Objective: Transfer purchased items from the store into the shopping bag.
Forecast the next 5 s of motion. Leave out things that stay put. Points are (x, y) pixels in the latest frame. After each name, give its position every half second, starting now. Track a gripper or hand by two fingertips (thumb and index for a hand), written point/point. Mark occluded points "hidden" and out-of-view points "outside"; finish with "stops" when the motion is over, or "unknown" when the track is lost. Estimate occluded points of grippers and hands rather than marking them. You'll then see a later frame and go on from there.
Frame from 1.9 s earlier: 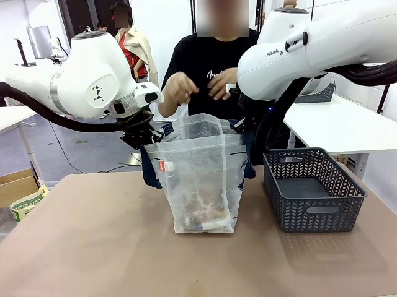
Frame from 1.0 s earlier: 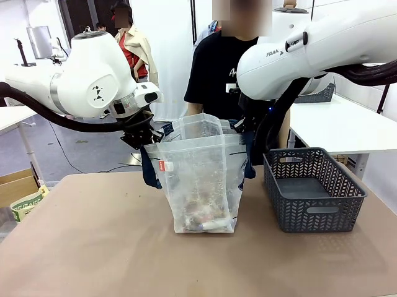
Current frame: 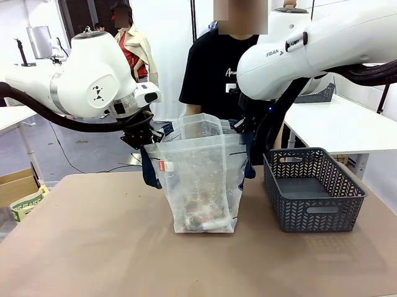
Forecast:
translucent shopping bag with navy handles: (199, 176) (199, 175) (200, 174) (199, 174) (201, 175) (202, 177) (203, 179) stops
dark gray perforated basket: (311, 191) (311, 190) (311, 173) (314, 136) (322, 116) (334, 111) (347, 112) (350, 113) stops
hand on the left: (198, 162)/(194, 172) (196, 162)/(192, 172) (214, 158)/(211, 168) (259, 141)/(259, 150) (294, 113)/(301, 122) (318, 108)/(327, 114) (335, 107)/(345, 114) (333, 110)/(340, 115) (309, 128)/(311, 133) (251, 173)/(247, 182) (257, 172)/(254, 181)
hand on the right: (277, 155)/(282, 162) (293, 144)/(292, 159) (290, 136)/(289, 146) (285, 111)/(282, 119) (292, 100)/(291, 106) (304, 99)/(303, 103) (317, 101)/(314, 105) (315, 97)/(315, 104) (313, 93)/(313, 103) outside outside
robot's left gripper: (153, 159)/(153, 158) (155, 159)/(155, 159) (159, 156)/(158, 156) (160, 155)/(159, 155) (170, 153)/(170, 153) (181, 152)/(180, 152) (182, 152)/(182, 152) (187, 153)/(187, 153) (195, 153)/(195, 153) (196, 153)/(196, 153) (211, 148)/(199, 149)
robot's right gripper: (245, 147)/(245, 147) (243, 148)/(243, 148) (236, 148)/(236, 148) (231, 151)/(231, 151) (230, 150)/(230, 150) (219, 150)/(219, 150) (215, 150)/(215, 150) (210, 148)/(210, 148) stops

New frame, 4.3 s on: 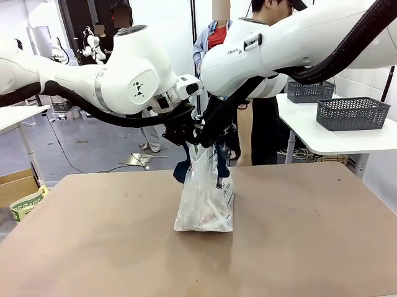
dark gray perforated basket: (311, 92) (311, 92) (311, 92) (311, 92) (310, 93) (312, 97) (323, 101) (329, 102) stops
hand on the left: (249, 173)/(244, 182) (255, 172)/(251, 182) (262, 170)/(259, 180) (264, 170)/(261, 180) (264, 170)/(261, 180) (265, 170)/(262, 180) (266, 170)/(263, 180) (266, 170)/(263, 180) (267, 170)/(264, 180) (264, 170)/(261, 180) (263, 170)/(260, 180)
hand on the right: outside outside outside outside (299, 86)/(297, 90) (305, 89)/(305, 95) (313, 94)/(313, 99) (316, 93)/(315, 98) (305, 89)/(303, 94) outside outside
robot's left gripper: (196, 153)/(196, 153) (205, 151)/(198, 152) (216, 144)/(197, 146) (218, 137)/(193, 141) (219, 144)/(193, 146) (217, 150)/(190, 150) (212, 153)/(193, 152) (205, 151)/(198, 151) (202, 151)/(201, 151) stops
robot's right gripper: (207, 148)/(206, 148) (206, 147)/(206, 147) (208, 146)/(207, 146) (208, 146)/(208, 146) (208, 146)/(208, 146) (208, 147)/(208, 146) (208, 147)/(208, 146) (208, 146)/(208, 146) (208, 147)/(208, 147) (209, 147)/(207, 146) (220, 141)/(204, 135)

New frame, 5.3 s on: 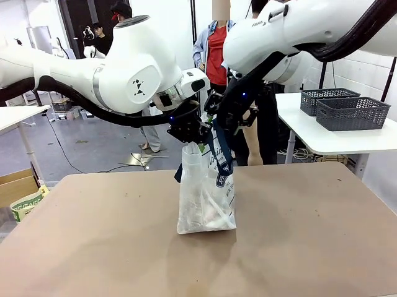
translucent shopping bag with navy handles: (207, 178) (207, 178) (207, 178) (207, 178) (207, 178) (207, 178) (207, 178) (207, 178) (194, 173) (164, 166) (135, 154)
hand on the left: (262, 170)/(259, 180) (265, 171)/(262, 181) (269, 173)/(265, 183) (272, 174)/(269, 184) (275, 175)/(272, 185) (277, 175)/(274, 185) (279, 175)/(276, 185) (280, 175)/(277, 185) (284, 175)/(281, 185) stops
robot's left gripper: (202, 151)/(201, 151) (202, 151)/(201, 151) (202, 151)/(201, 151) (202, 151)/(201, 151) (202, 151)/(201, 151) (202, 151)/(201, 151) (202, 151)/(201, 151) (202, 151)/(201, 151) (184, 141)/(184, 141) (161, 130)/(161, 130) (131, 115)/(130, 115)
robot's right gripper: (232, 134)/(209, 125) (253, 127)/(226, 118) (263, 126)/(241, 125) (261, 112)/(242, 115) (258, 113)/(239, 113) (258, 112)/(239, 113) (265, 105)/(253, 106) (273, 110)/(262, 112) (274, 106)/(262, 107) stops

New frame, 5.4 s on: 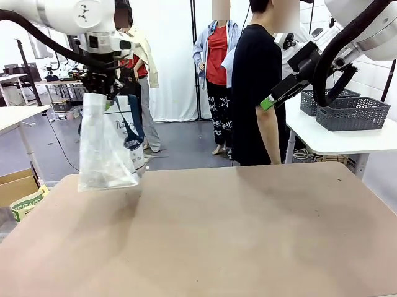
translucent shopping bag with navy handles: (112, 144) (82, 152) (64, 164) (63, 181) (64, 184) (64, 184) (63, 184) stops
robot's left gripper: (106, 109)/(105, 109) (75, 117)/(74, 116) (52, 129)/(51, 129) (50, 157)/(49, 156) (52, 161)/(51, 161) (52, 161)/(51, 161) (57, 159)/(46, 156) (60, 154)/(35, 149) (59, 151)/(28, 144) (58, 148)/(28, 141) (78, 129)/(53, 123)

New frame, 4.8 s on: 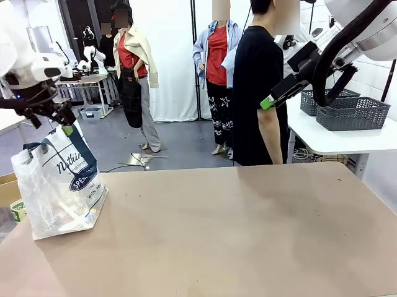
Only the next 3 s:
hand on the left: (284, 175)/(281, 185) (282, 175)/(279, 185) (278, 173)/(275, 183) (276, 172)/(273, 182) stops
robot's left gripper: (67, 134)/(39, 128) (100, 124)/(83, 119) (119, 109)/(109, 104) stops

